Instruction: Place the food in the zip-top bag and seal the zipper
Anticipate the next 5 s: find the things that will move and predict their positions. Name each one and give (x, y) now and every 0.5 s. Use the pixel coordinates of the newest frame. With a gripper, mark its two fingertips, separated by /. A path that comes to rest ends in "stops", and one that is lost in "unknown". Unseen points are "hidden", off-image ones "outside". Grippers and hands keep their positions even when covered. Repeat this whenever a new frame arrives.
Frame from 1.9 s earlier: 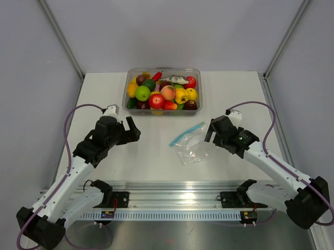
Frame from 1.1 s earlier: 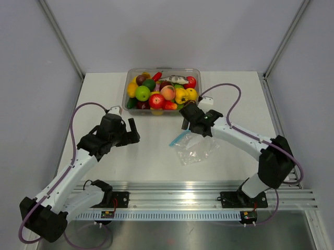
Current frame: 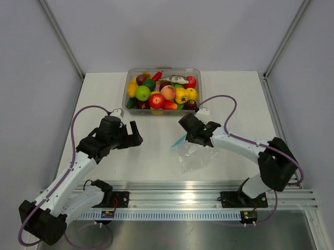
clear zip-top bag with blue zipper: (195, 150) (194, 145) (191, 148) (189, 150) (181, 150) (178, 149) (179, 149) (182, 146) (185, 143) (198, 143) (214, 140)
robot's left gripper: (125, 142)/(142, 140) (150, 141)/(161, 140) (171, 149)/(175, 149) (175, 148)/(175, 148) (170, 143)/(170, 143) (167, 143)/(167, 143) (166, 144)/(166, 144) (165, 145)/(165, 145) (163, 140)/(163, 140) (170, 142)/(176, 144) (149, 119)/(161, 119)
robot's right gripper: (191, 137)/(191, 137) (184, 141)/(184, 141) (180, 146)/(180, 146) (183, 148)/(183, 148) (170, 148)/(179, 145) (169, 150)/(177, 148) (166, 149)/(175, 148) (173, 150)/(173, 150) (190, 138)/(190, 138) (202, 143)/(202, 143) (218, 138)/(218, 138)

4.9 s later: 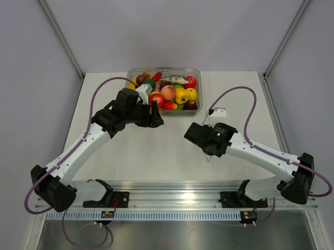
clear zip-top bag with blue zipper: (215, 141) (208, 136) (202, 140) (201, 140) (204, 140) (204, 144) (208, 146) (208, 146) (207, 146) stops
robot's left gripper: (153, 121)/(163, 122) (167, 127)/(180, 128) (183, 135)/(194, 135) (189, 140)/(189, 140) (189, 144)/(189, 144) (193, 145)/(193, 145) (198, 146)/(198, 146) (191, 140)/(203, 143) (181, 135)/(193, 138) (188, 145)/(189, 145) (189, 146)/(189, 146)
robot's right gripper: (216, 140)/(216, 140) (208, 134)/(208, 134) (199, 140)/(199, 140) (208, 140)/(208, 140) (217, 133)/(217, 133) (213, 143)/(217, 144) (219, 142)/(219, 142) (214, 140)/(214, 140) (205, 139)/(205, 139) (204, 141)/(204, 141) (202, 141)/(207, 141)

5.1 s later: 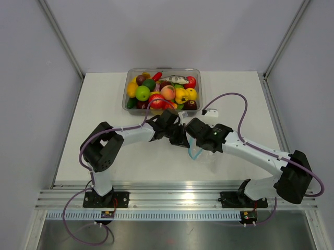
clear zip-top bag with blue zipper: (205, 147) (206, 149) (209, 149) (207, 148) (206, 148) (206, 148) (206, 148) (203, 146) (196, 142) (191, 141) (189, 141)
red apple: (157, 101) (157, 101) (157, 101) (157, 101) (157, 101) (157, 101) (157, 101) (159, 101) (169, 114) (178, 128) (181, 133)
robot's left gripper: (189, 146)/(189, 146) (179, 145)/(186, 146) (159, 117)/(173, 117) (143, 102)/(159, 99) (146, 104)/(162, 101) (149, 106)/(164, 103) (150, 105)/(164, 103) (151, 103)/(165, 102) (164, 120)/(176, 120) (175, 131)/(184, 131) (176, 136)/(185, 135)
robot's right gripper: (204, 140)/(205, 140) (205, 143)/(205, 143) (205, 143)/(205, 143) (201, 140)/(201, 140) (201, 141)/(201, 141) (201, 141)/(201, 141) (201, 141)/(201, 141) (198, 140)/(198, 140) (192, 137)/(192, 137) (189, 135)/(189, 135) (189, 135)/(189, 135)

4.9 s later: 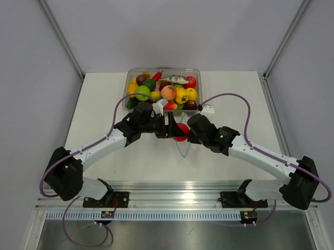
clear zip-top bag with blue zipper: (188, 141) (190, 143) (187, 142) (182, 142) (179, 143) (173, 141) (170, 136) (171, 137) (177, 133) (187, 134) (195, 141)
red apple: (181, 132) (181, 136) (181, 144) (176, 142) (177, 143) (171, 142) (169, 136) (171, 137) (177, 136) (186, 137) (195, 147)
robot's left gripper: (176, 136)/(185, 135) (175, 140)/(186, 139) (175, 146)/(186, 146) (169, 143)/(183, 143) (166, 141)/(182, 142) (162, 126)/(177, 129) (149, 132)/(160, 132) (158, 138)/(158, 138) (168, 136)/(168, 136) (174, 132)/(176, 132) (162, 120)/(174, 121)
robot's right gripper: (189, 135)/(189, 135) (190, 138)/(190, 138) (183, 132)/(183, 132) (182, 136)/(182, 136) (180, 136)/(180, 136) (175, 134)/(175, 134) (174, 129)/(174, 129) (174, 132)/(174, 132) (191, 136)/(191, 136) (205, 132)/(205, 132) (205, 139)/(205, 139)

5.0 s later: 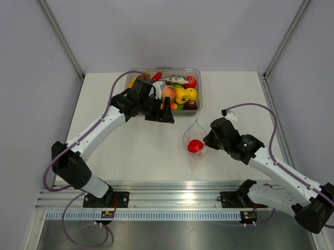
clear zip-top bag with blue zipper: (196, 142) (194, 142) (192, 142) (192, 142) (192, 142) (190, 141) (189, 141) (189, 141) stops
peach: (168, 93) (168, 93) (168, 93) (169, 93) (165, 94) (170, 108) (180, 134) (183, 140) (185, 143) stops
robot's left gripper: (162, 120)/(174, 121) (151, 98)/(168, 96) (158, 91)/(174, 89) (161, 93)/(175, 91) (159, 93)/(171, 92) (161, 103)/(174, 104) (173, 131)/(185, 134) (177, 134)/(193, 136) (166, 114)/(179, 116) (145, 112)/(158, 111) (160, 135)/(172, 135)
robot's right gripper: (205, 139)/(205, 139) (201, 136)/(201, 136) (199, 136)/(199, 136) (199, 136)/(199, 136) (199, 136)/(199, 136) (194, 134)/(194, 134) (192, 133)/(192, 133) (194, 132)/(194, 132) (194, 135)/(194, 135) stops

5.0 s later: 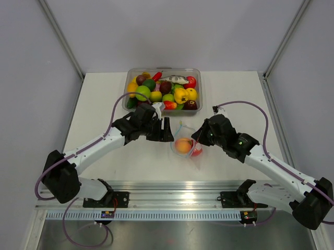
red apple: (194, 148) (192, 143) (195, 147) (201, 146) (193, 147) (184, 145) (183, 146) (183, 146) (184, 146) (184, 144) (188, 143)
peach: (183, 145) (184, 142) (185, 152) (188, 149) (188, 149) (184, 151) (185, 151) (186, 152) (185, 156) (185, 154) (186, 153)
robot's left gripper: (162, 138)/(173, 139) (175, 139)/(175, 139) (176, 151)/(176, 151) (182, 144)/(182, 144) (183, 147)/(183, 147) (183, 144)/(183, 144) stops
robot's right gripper: (193, 136)/(193, 136) (193, 134)/(193, 134) (193, 145)/(193, 145) (190, 136)/(190, 136) (187, 138)/(187, 138) (190, 141)/(200, 143) (187, 138)/(187, 138) (183, 145)/(183, 145) (184, 151)/(184, 151) (183, 151)/(183, 151) (188, 146)/(188, 146)

